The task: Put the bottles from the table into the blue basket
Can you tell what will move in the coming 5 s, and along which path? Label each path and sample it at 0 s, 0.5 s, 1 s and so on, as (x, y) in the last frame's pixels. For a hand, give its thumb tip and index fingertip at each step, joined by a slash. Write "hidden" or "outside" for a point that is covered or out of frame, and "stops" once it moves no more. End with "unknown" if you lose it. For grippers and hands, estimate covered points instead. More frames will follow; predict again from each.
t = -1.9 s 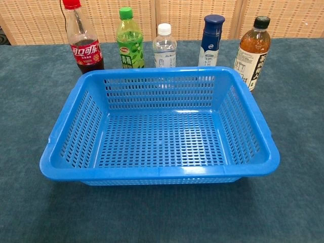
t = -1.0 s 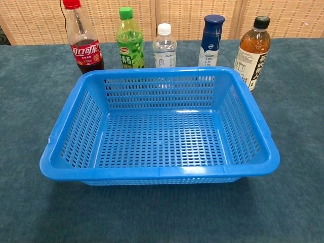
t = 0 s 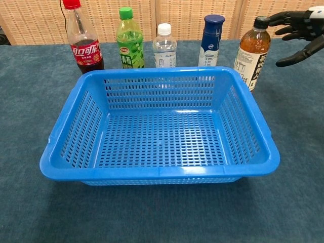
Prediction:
amber tea bottle with black cap: (252, 56) (252, 56) (258, 43) (254, 22) (216, 62) (169, 145) (157, 150) stops
blue and white bottle: (210, 50) (210, 50) (210, 50) (210, 50) (210, 50) (210, 50) (210, 50) (210, 50) (210, 50) (210, 50) (223, 24)
right robot hand: (277, 64)/(265, 20) (250, 58)/(243, 25) (246, 33)/(245, 13) (253, 11)/(255, 0) outside (204, 57)/(199, 33) (237, 35)/(239, 12) (264, 38)/(262, 2) (222, 52)/(223, 19) (205, 52)/(211, 27) (217, 22)/(221, 8)

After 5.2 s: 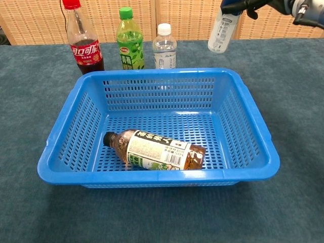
blue and white bottle: (228, 14) (232, 0) (213, 56) (182, 107) (174, 120) stops
cola bottle with red label: (85, 49) (85, 49) (85, 49) (85, 49) (85, 49) (85, 49) (86, 49) (77, 38) (59, 11) (73, 28) (98, 68)
left robot hand: outside outside outside outside outside (48, 62)/(52, 8) (88, 56)/(91, 22) (90, 30)/(95, 22) (73, 3)/(80, 0) outside (104, 49)/(123, 1)
right robot hand: (222, 10)/(225, 0) outside (202, 61)/(193, 36) (240, 57)/(229, 2) (311, 71)/(294, 4) outside outside outside outside outside outside

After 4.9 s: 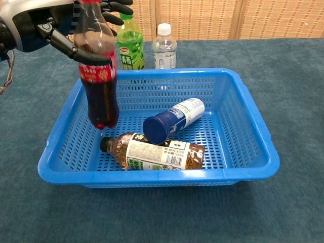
amber tea bottle with black cap: (154, 153) (154, 153) (153, 154) (153, 154) (153, 154) (153, 154) (153, 154) (153, 154) (153, 155) (152, 158) (152, 161)
blue and white bottle: (173, 120) (172, 120) (171, 120) (171, 120) (171, 120) (171, 120) (171, 120) (171, 120) (173, 122) (177, 128) (184, 134)
cola bottle with red label: (98, 66) (96, 75) (99, 87) (99, 87) (99, 87) (101, 87) (101, 87) (101, 87) (101, 88) (101, 93) (101, 100)
green tea bottle with green cap: (131, 50) (131, 50) (131, 50) (131, 50) (132, 49) (130, 41) (114, 7) (130, 0) (161, 37) (176, 98) (168, 113)
left robot hand: (110, 61)/(132, 2) (78, 1)/(89, 0) (77, 14)/(81, 0) (100, 41)/(101, 6) (116, 60)/(122, 27) (133, 55)/(138, 31) outside outside outside (119, 55)/(150, 0) (36, 14)/(46, 0)

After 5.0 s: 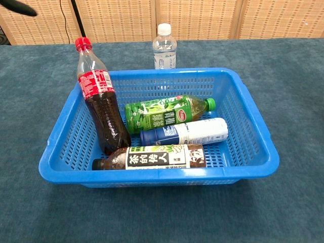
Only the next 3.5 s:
clear water bottle with white cap: (165, 57) (165, 57) (165, 57) (165, 57) (165, 54) (166, 35) (176, 5) (205, 27)
right robot hand: outside (253, 40)/(237, 1) (202, 60)/(192, 21) (174, 60)/(170, 25) (167, 59)/(168, 30) (168, 37)/(171, 19) (182, 6)/(184, 0) (214, 28)/(213, 0)

